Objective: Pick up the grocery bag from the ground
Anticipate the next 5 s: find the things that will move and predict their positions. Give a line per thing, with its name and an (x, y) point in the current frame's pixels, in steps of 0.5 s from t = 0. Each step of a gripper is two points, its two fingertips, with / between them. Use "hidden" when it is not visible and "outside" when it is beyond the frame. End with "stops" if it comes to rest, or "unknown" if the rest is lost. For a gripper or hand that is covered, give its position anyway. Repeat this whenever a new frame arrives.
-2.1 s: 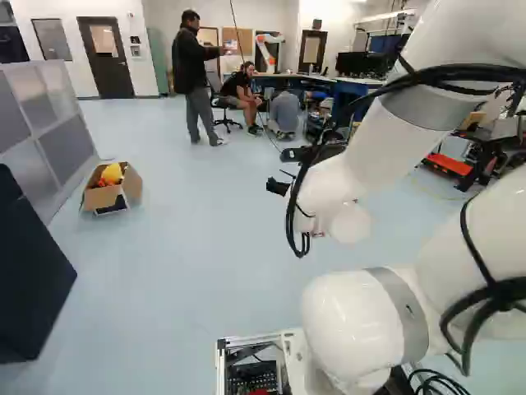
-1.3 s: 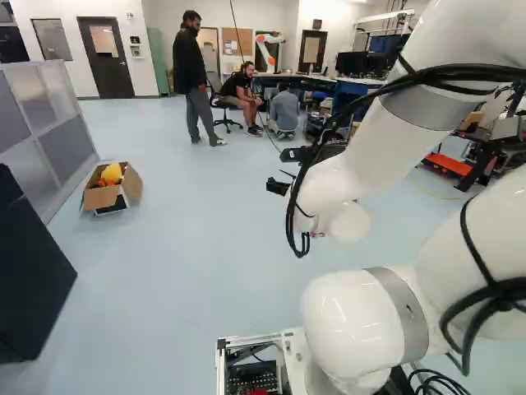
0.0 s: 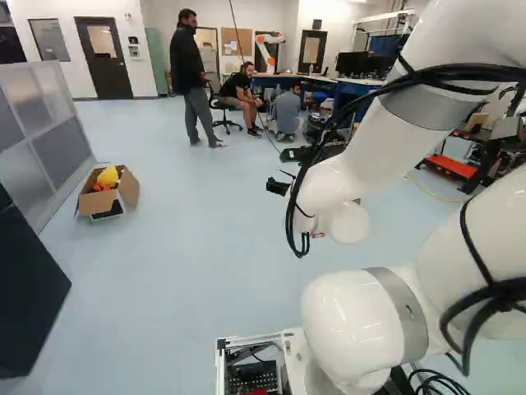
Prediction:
brown paper grocery bag: (345, 193) hidden hidden (266, 214) (268, 226) (271, 243) (274, 259) stops
black robot gripper: (286, 152)/(337, 148) (286, 152)/(337, 148) (286, 152)/(337, 148) (286, 152)/(337, 148) (286, 152)/(337, 148) (286, 152)/(337, 148) (285, 151)/(336, 147) (280, 152)/(326, 148) (274, 164)/(314, 160) (272, 180)/(306, 176) (270, 196)/(301, 193)

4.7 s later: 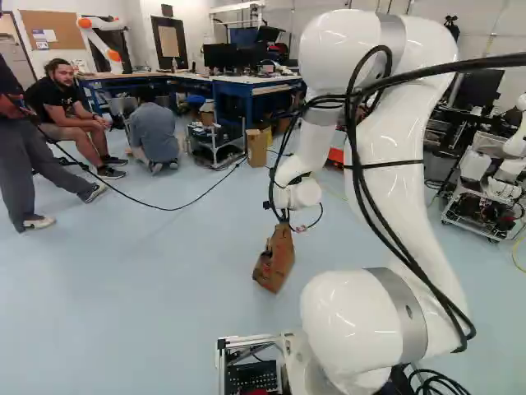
black robot gripper: (271, 186)/(304, 183) (269, 202)/(299, 200) (266, 220)/(294, 217) (265, 236)/(291, 234) (264, 247)/(288, 244) (267, 252)/(282, 250) (270, 253)/(277, 252) (271, 253)/(275, 253) (272, 248)/(276, 247) (273, 239)/(277, 238) (274, 231)/(278, 230)

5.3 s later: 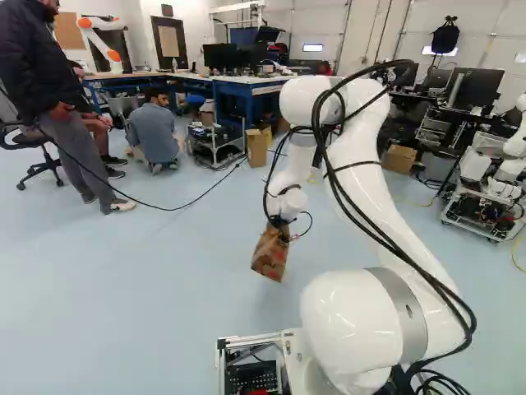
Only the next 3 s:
brown paper grocery bag: (271, 251) (270, 238) (268, 222) (266, 204) (265, 183) stops
black robot gripper: (275, 225)/(279, 225) (278, 215)/(282, 214) (281, 200)/(285, 199) (284, 183)/(288, 182) (285, 165)/(290, 164) stops

